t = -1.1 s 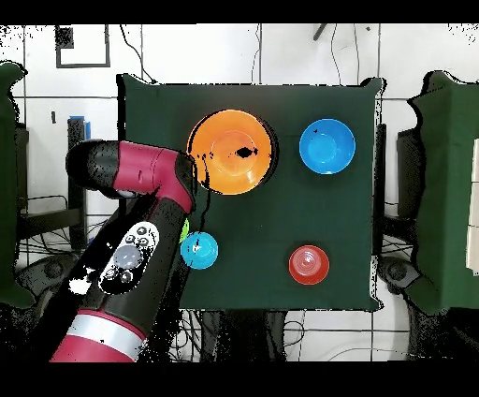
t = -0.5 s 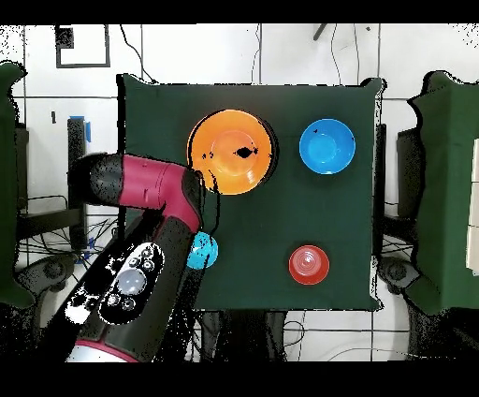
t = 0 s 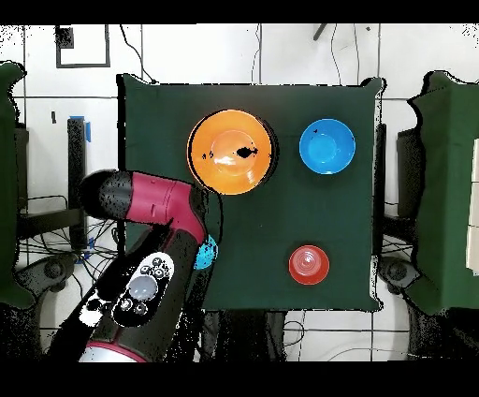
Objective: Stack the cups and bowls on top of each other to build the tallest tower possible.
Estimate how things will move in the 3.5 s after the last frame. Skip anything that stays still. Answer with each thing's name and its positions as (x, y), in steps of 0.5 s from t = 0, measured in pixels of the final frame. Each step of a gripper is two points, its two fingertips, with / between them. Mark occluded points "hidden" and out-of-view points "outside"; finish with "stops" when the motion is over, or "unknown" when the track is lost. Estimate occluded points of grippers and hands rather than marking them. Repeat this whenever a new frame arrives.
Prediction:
orange cup: hidden hidden hidden hidden (169, 204) (220, 204) (257, 208) (272, 210)
robot gripper: (141, 186)/(141, 207) (144, 192)/(144, 212) (145, 197)/(145, 213) (145, 202)/(145, 211) (165, 202)/(165, 211) (218, 203)/(218, 212) (254, 205)/(254, 214) (268, 207)/(268, 216)

